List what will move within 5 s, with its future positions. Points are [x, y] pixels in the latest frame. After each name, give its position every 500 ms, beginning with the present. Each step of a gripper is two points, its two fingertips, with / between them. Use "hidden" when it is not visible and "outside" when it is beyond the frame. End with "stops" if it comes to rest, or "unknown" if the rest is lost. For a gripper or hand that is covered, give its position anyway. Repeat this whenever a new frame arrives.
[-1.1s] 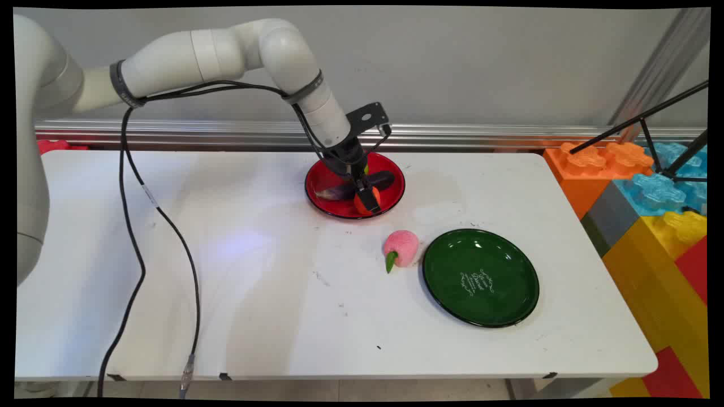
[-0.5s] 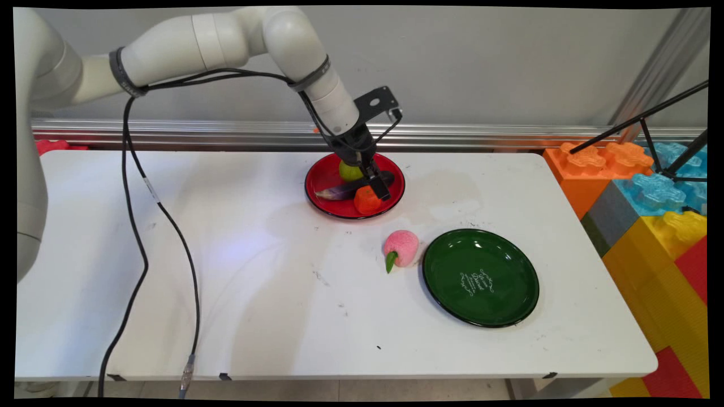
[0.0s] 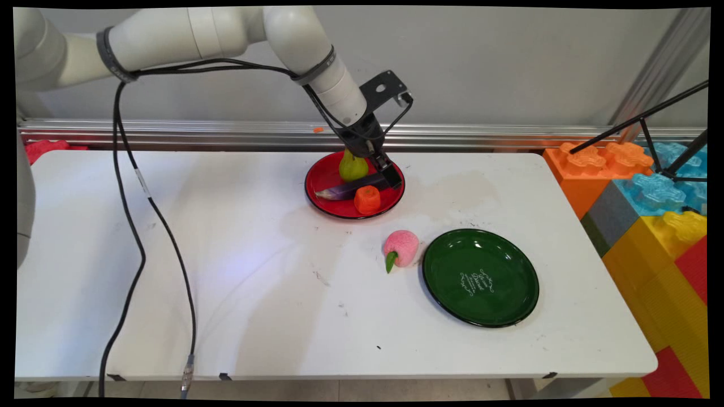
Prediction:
purple eggplant: [358, 187] [358, 187] [358, 187] [358, 187] [358, 187] [358, 187] [358, 187] [358, 187] [360, 181] [364, 174] [367, 167]
robot gripper: [396, 184]/[388, 167] [396, 170]/[387, 156] [380, 166]/[372, 153] [353, 166]/[348, 153] [337, 173]/[335, 160] [332, 183]/[330, 169] [334, 194]/[332, 179] [337, 200]/[334, 185] [337, 195]/[336, 182] [338, 188]/[338, 177] [338, 181]/[340, 171]

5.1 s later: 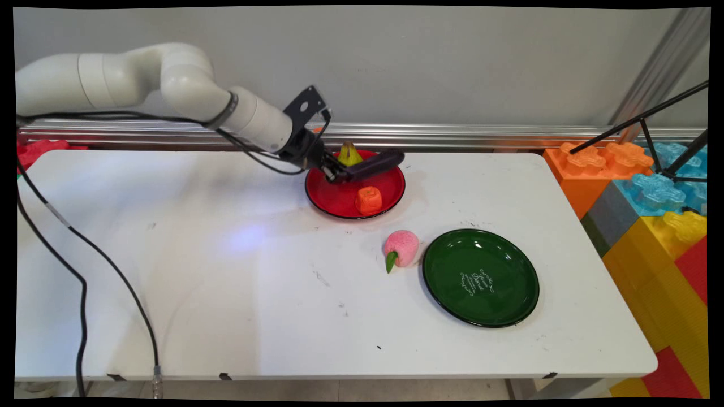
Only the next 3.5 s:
purple eggplant: [368, 166] [383, 184] [399, 201] [409, 223] [393, 260] [376, 292] [365, 305] [363, 306]
robot gripper: [338, 180]/[340, 171] [348, 193]/[353, 183] [358, 207]/[366, 195] [363, 225]/[373, 211] [346, 255]/[357, 242] [329, 282]/[340, 270] [318, 294]/[333, 280] [317, 297]/[338, 279]

